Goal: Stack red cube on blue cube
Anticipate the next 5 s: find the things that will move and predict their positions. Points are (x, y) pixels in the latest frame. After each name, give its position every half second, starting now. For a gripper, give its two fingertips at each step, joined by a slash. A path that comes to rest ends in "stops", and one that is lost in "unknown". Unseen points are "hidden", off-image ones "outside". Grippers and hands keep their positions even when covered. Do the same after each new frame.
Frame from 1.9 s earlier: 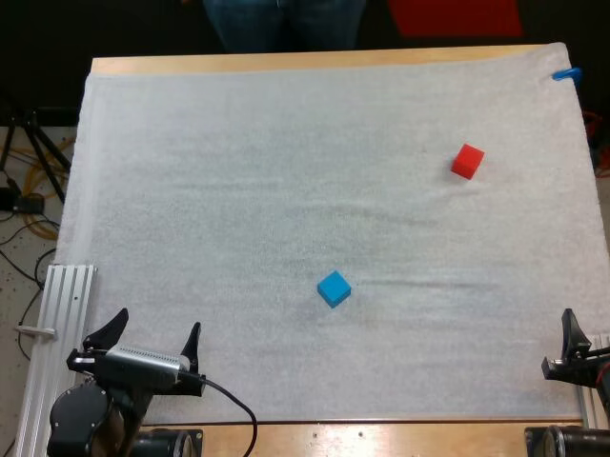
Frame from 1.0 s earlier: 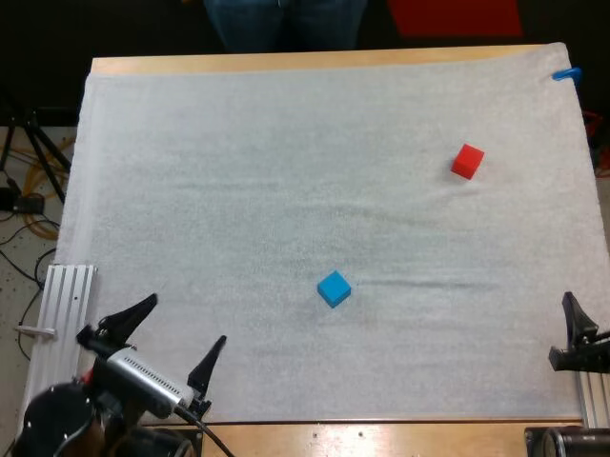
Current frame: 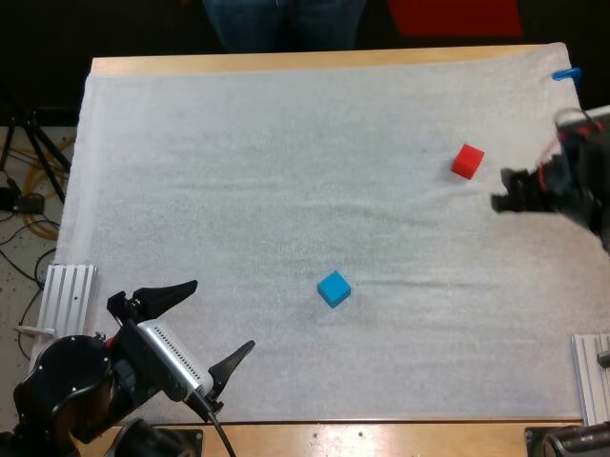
red cube: (467, 162) (467, 162) (467, 162) (468, 162) (475, 162) (485, 163) hidden hidden hidden hidden hidden
robot's right gripper: (543, 186)/(526, 146) (503, 142)/(482, 100) (488, 157)/(467, 120) (483, 172)/(462, 138) (480, 169)/(466, 141) (500, 164)/(485, 132) (447, 189)/(423, 159) (388, 250)/(360, 225) (360, 267)/(332, 244) (344, 286)/(316, 265) (343, 278)/(313, 261)

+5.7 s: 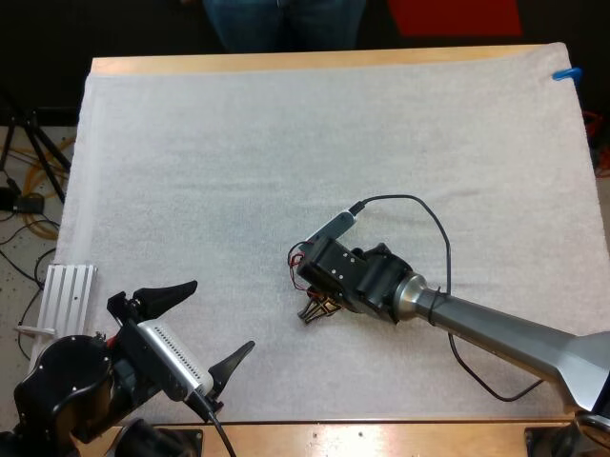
robot's left gripper: (215, 340)/(219, 292) (215, 340)/(219, 292) (215, 340)/(219, 292) (215, 340)/(219, 292) (215, 306)/(220, 257) (163, 238)/(144, 182) (149, 280)/(122, 232) (158, 372)/(135, 342) (172, 404)/(156, 364) (173, 345)/(154, 307) (178, 349)/(159, 307)
robot's right gripper: (349, 284)/(320, 265) (346, 284)/(317, 265) (353, 280)/(319, 257) (347, 266)/(313, 240) (413, 207)/(390, 170) (570, 176)/(562, 129) (606, 223)/(605, 177) outside (601, 336)/(608, 307) (568, 323)/(572, 294) (567, 332)/(569, 302)

